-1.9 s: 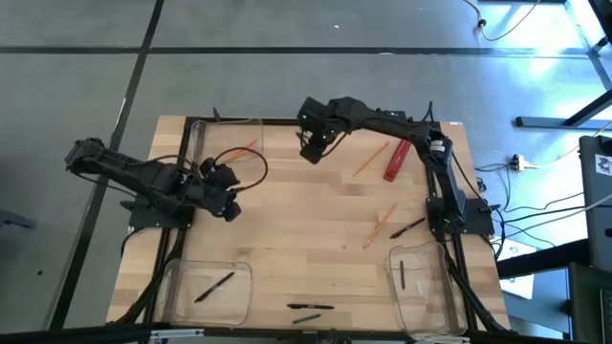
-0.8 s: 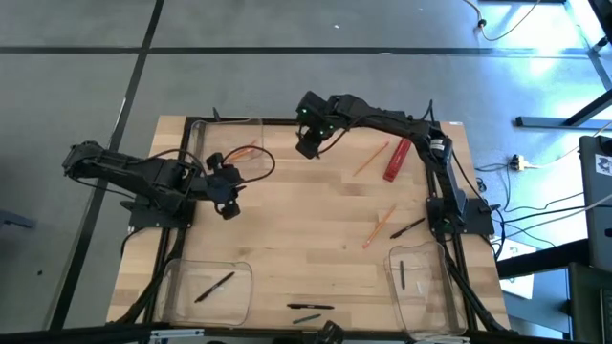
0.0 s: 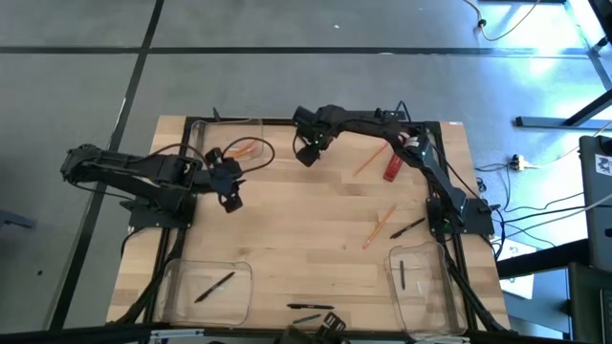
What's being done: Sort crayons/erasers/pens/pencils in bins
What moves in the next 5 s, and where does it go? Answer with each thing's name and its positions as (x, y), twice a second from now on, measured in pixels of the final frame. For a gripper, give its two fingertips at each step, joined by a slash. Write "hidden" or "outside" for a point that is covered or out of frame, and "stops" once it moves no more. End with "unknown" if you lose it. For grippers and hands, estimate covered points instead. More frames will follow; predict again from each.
black pen: hidden hidden hidden hidden hidden hidden hidden hidden (264, 178) (242, 205) (224, 231)
robot's left gripper: (243, 175)/(245, 181) (242, 173)/(245, 179) (243, 173)/(245, 179) (243, 173)/(245, 179) (243, 173)/(245, 179) (242, 173)/(244, 179) (242, 174)/(244, 179) (228, 173)/(230, 178) (210, 172)/(213, 176) (204, 180)/(206, 185) (196, 195)/(197, 200)
robot's right gripper: (312, 154)/(319, 148) (313, 158)/(319, 151) (313, 160)/(318, 153) (316, 158)/(319, 154) (319, 158)/(320, 156) (320, 158)/(322, 156) (312, 154)/(314, 152) (300, 168)/(301, 165) (280, 185)/(281, 182) (254, 202)/(255, 198) (241, 237)/(240, 233)

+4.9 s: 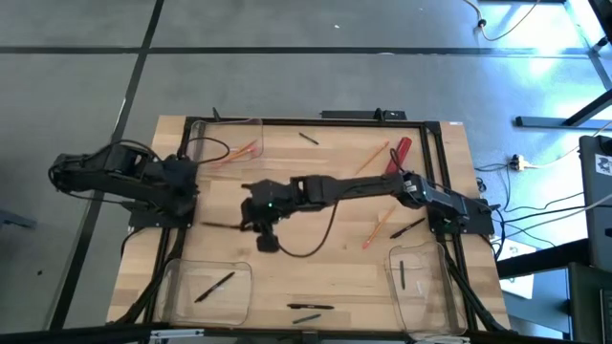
black pen: (225, 226) (220, 249) (218, 258) (216, 270) (217, 278) (217, 272) stops
robot's left gripper: (198, 189)/(199, 193) (192, 204)/(191, 209) (191, 202)/(190, 207) (194, 201)/(192, 206) (197, 200)/(194, 205) (207, 195)/(205, 201) (233, 202)/(231, 208) (259, 205)/(258, 210) (269, 213)/(268, 219) (277, 240)/(275, 246) (283, 266)/(281, 273)
robot's right gripper: (241, 231)/(241, 227) (235, 251)/(235, 248) (229, 263)/(228, 259) (230, 267)/(228, 264) (233, 263)/(232, 260) (254, 219)/(254, 219) (300, 209)/(300, 209) (322, 192)/(322, 192) (328, 200)/(328, 199) (343, 209)/(342, 208) (351, 228)/(351, 227)

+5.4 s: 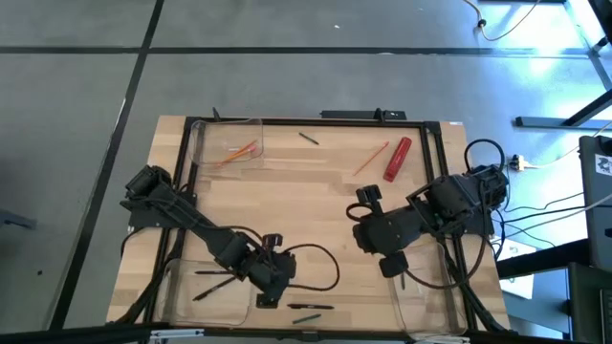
robot's left gripper: (285, 272)/(285, 279) (286, 272)/(286, 278) (287, 272)/(287, 280) (295, 291)/(294, 299) (291, 297)/(290, 305) (295, 298)/(294, 306) (297, 303)/(295, 310) (296, 302)/(294, 310) (296, 302)/(295, 310) (297, 300)/(296, 308) (297, 301)/(296, 304)

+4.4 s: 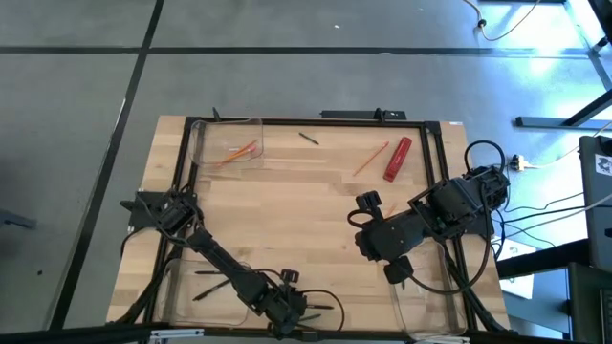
black pen: (311, 307) (311, 303) (312, 300) (311, 293) (304, 283) (278, 274) (236, 281) (223, 284) (218, 286) (212, 288) (212, 289)
robot's left gripper: (297, 301)/(296, 308) (297, 300)/(296, 304) (297, 301)/(297, 303) (297, 293)/(297, 295) (290, 281)/(290, 283) (257, 271)/(257, 274) (216, 278)/(216, 281) (195, 287)/(195, 290) (195, 291)/(195, 294) (196, 290)/(196, 293) (194, 284)/(196, 291)

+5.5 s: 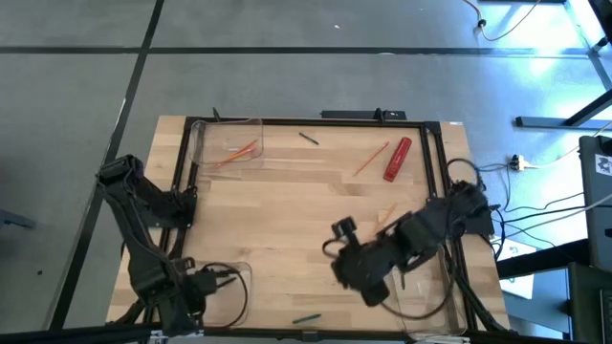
robot's left gripper: (199, 297)/(200, 304) (212, 302)/(212, 310) (213, 301)/(213, 309) (214, 301)/(213, 309) (214, 301)/(213, 309) (214, 301)/(213, 309) (214, 301)/(213, 309) (223, 294)/(223, 302) (234, 294)/(233, 302) stops
robot's right gripper: (338, 267)/(338, 267) (333, 313)/(333, 313) (324, 318)/(324, 318) (328, 309)/(326, 300) (328, 315)/(326, 305) (335, 297)/(332, 287) (338, 297)/(336, 287) (327, 307)/(324, 297) (320, 313)/(316, 304) (318, 322)/(314, 313) (316, 316)/(313, 307)

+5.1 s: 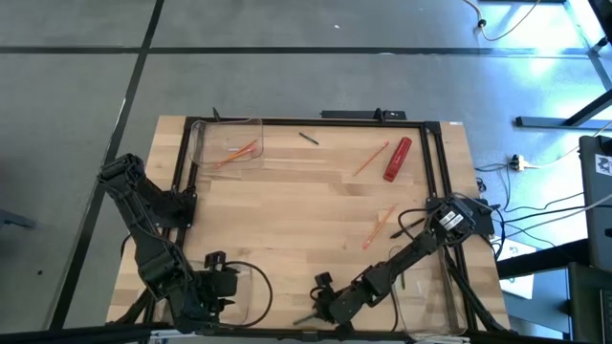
green crayon: (306, 318) (302, 312) (298, 300) (297, 285) stops
robot's right gripper: (316, 315)/(313, 306) (313, 305)/(313, 305) (308, 297)/(308, 297) (309, 285)/(309, 284) (303, 279)/(303, 279) (301, 291)/(300, 282) (301, 290)/(300, 279) (297, 288)/(298, 278) (295, 291)/(297, 281) (297, 289)/(299, 279) (302, 280)/(303, 270)

